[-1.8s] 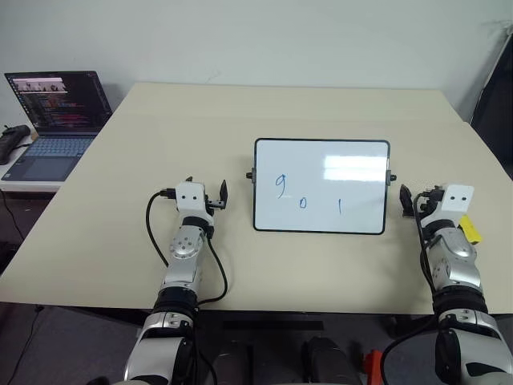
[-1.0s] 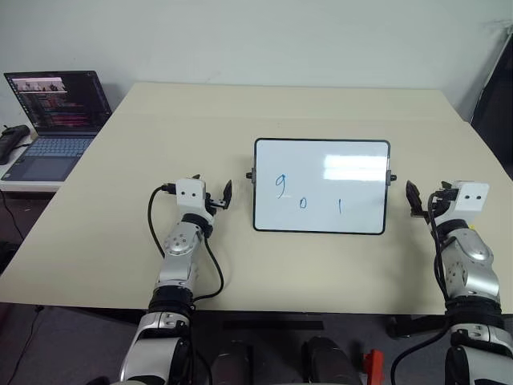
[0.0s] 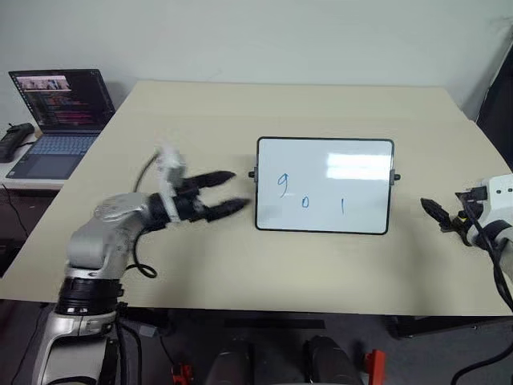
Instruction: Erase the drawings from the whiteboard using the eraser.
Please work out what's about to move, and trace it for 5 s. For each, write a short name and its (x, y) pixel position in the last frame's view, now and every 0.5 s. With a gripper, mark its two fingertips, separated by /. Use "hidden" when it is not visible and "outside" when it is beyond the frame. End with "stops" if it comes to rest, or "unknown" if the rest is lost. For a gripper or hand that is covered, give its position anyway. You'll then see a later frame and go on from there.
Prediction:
yellow and black eraser: (466, 228) (466, 228) (466, 227) (466, 226) (446, 181) (343, 141) (286, 153) (278, 170) (276, 201) (276, 190) (283, 149)
left gripper: (236, 174)/(250, 201) (343, 212)/(354, 248) (341, 213)/(352, 250) (338, 215)/(350, 251) (289, 192)/(304, 225) (225, 179)/(247, 206) (212, 186)/(235, 211) (214, 190)/(237, 215) (218, 192)/(240, 217) (220, 195)/(242, 221) (223, 192)/(244, 218)
right gripper: (421, 199)/(455, 192) (465, 213)/(499, 212) (463, 217)/(489, 215) (461, 221)/(478, 218) (437, 179)/(453, 173) (330, 143)/(347, 130) (279, 158)/(289, 143) (274, 176)/(280, 161) (272, 208)/(276, 192) (273, 197)/(277, 182) (277, 156)/(283, 142)

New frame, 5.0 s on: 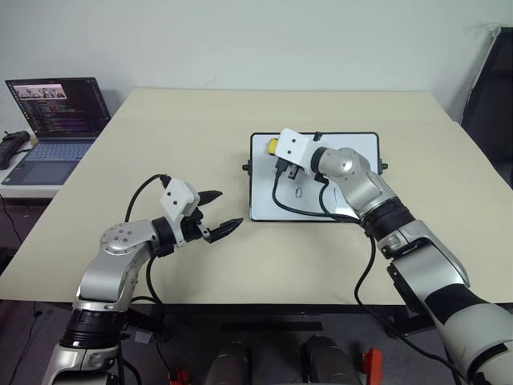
yellow and black eraser: (283, 149) (305, 154) (369, 179) (408, 191) (392, 189) (349, 187) (307, 185) (300, 211) (338, 179) (399, 176) (417, 193)
left gripper: (223, 192)/(244, 218) (225, 183)/(245, 211) (225, 179)/(244, 210) (227, 179)/(245, 212) (233, 182)/(249, 215) (240, 189)/(255, 221) (246, 195)/(261, 228) (246, 195)/(260, 228) (245, 192)/(259, 224) (241, 182)/(255, 215) (237, 177)/(252, 211)
right gripper: (277, 156)/(283, 142) (297, 162)/(304, 145) (358, 188)/(366, 170) (395, 201)/(403, 184) (381, 198)/(388, 181) (341, 195)/(346, 179) (301, 192)/(305, 176) (294, 217)/(297, 202) (329, 187)/(337, 170) (387, 185)/(397, 167) (406, 202)/(414, 185)

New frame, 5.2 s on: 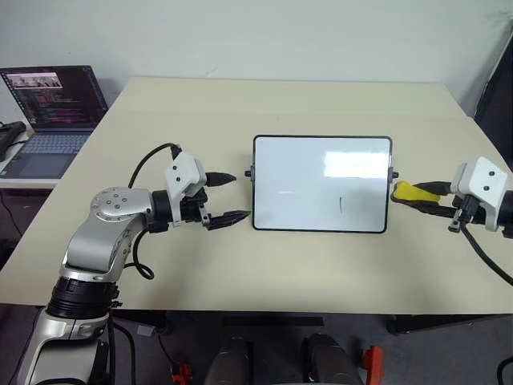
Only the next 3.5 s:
yellow and black eraser: (415, 193) (367, 175) (345, 190) (352, 208) (443, 150) (466, 214) (461, 221) (461, 221)
left gripper: (236, 178)/(251, 212) (242, 185)/(256, 219) (242, 190)/(256, 223) (243, 190)/(258, 223) (268, 192)/(281, 227) (316, 200)/(326, 239) (303, 194)/(314, 232) (286, 186)/(300, 221)
right gripper: (404, 202)/(412, 185) (359, 182)/(367, 167) (338, 196)/(344, 181) (345, 214)/(352, 200) (433, 152)/(452, 142) (459, 213)/(475, 209) (452, 205)/(477, 199) (451, 187)/(488, 173)

